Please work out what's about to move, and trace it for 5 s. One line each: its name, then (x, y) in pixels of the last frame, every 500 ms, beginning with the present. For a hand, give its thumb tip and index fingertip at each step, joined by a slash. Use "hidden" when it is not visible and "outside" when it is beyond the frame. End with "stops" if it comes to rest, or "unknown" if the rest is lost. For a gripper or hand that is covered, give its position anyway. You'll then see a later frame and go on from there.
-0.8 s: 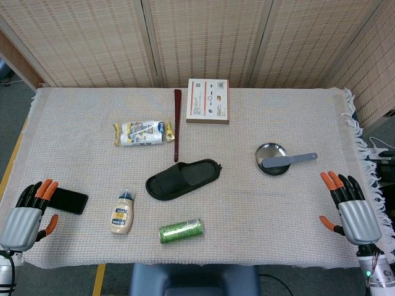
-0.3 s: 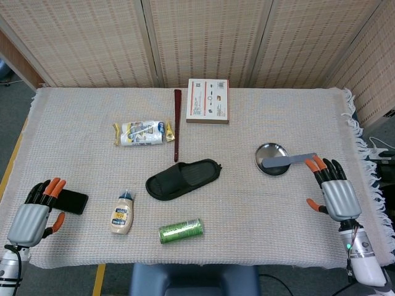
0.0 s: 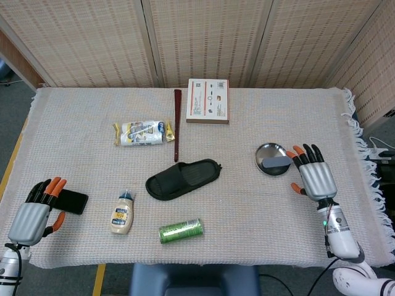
grey shoe brush: (288, 161) (288, 161) (289, 161) (289, 162) (288, 162) (286, 163) (284, 161) (280, 158) (248, 157) (222, 159) (215, 163)
left robot hand: (64, 213)/(65, 181) (57, 213)/(57, 180) (54, 212)/(54, 179) (56, 213)/(56, 180) (55, 213)/(56, 181) (55, 213)/(57, 181) (56, 213)/(57, 182) (57, 213)/(59, 182) (58, 215)/(60, 184) (52, 218)/(54, 185) (46, 219)/(47, 186)
right robot hand: (292, 184)/(287, 152) (278, 171)/(273, 146) (271, 168)/(270, 147) (272, 168)/(270, 152) (270, 167)/(269, 154) (269, 167)/(267, 154) (266, 165)/(264, 152) (261, 164)/(258, 150) (227, 169)/(222, 157) (198, 177)/(193, 166) (190, 181)/(184, 171)

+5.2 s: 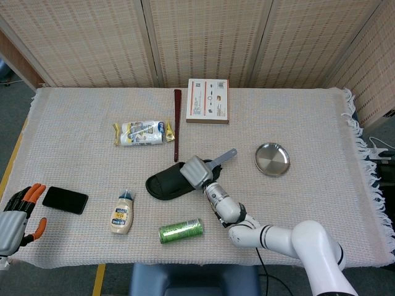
grey shoe brush: (213, 164) (210, 166) (210, 169) (213, 167) (206, 171) (217, 159) (241, 146) (285, 146) (291, 158) stops
black slipper: (183, 179) (177, 183) (181, 181) (175, 184) (177, 184) (180, 183) (185, 181) stops
left robot hand: (44, 219)/(45, 186) (44, 219)/(44, 186) (46, 218)/(46, 186) (46, 219)/(47, 186) (48, 218)/(48, 186) (48, 219)/(49, 186) (52, 220)/(54, 188) (58, 222)/(62, 190) (60, 223)/(65, 192) (63, 224)/(68, 193) (63, 225)/(69, 194)
right robot hand: (188, 183)/(183, 172) (186, 184)/(180, 174) (186, 185)/(180, 175) (188, 184)/(182, 173) (181, 187)/(175, 176) (196, 172)/(190, 160) (221, 155)/(216, 143) (258, 154)/(254, 143) (265, 163)/(263, 152) (263, 164)/(261, 151) (263, 165)/(259, 144)

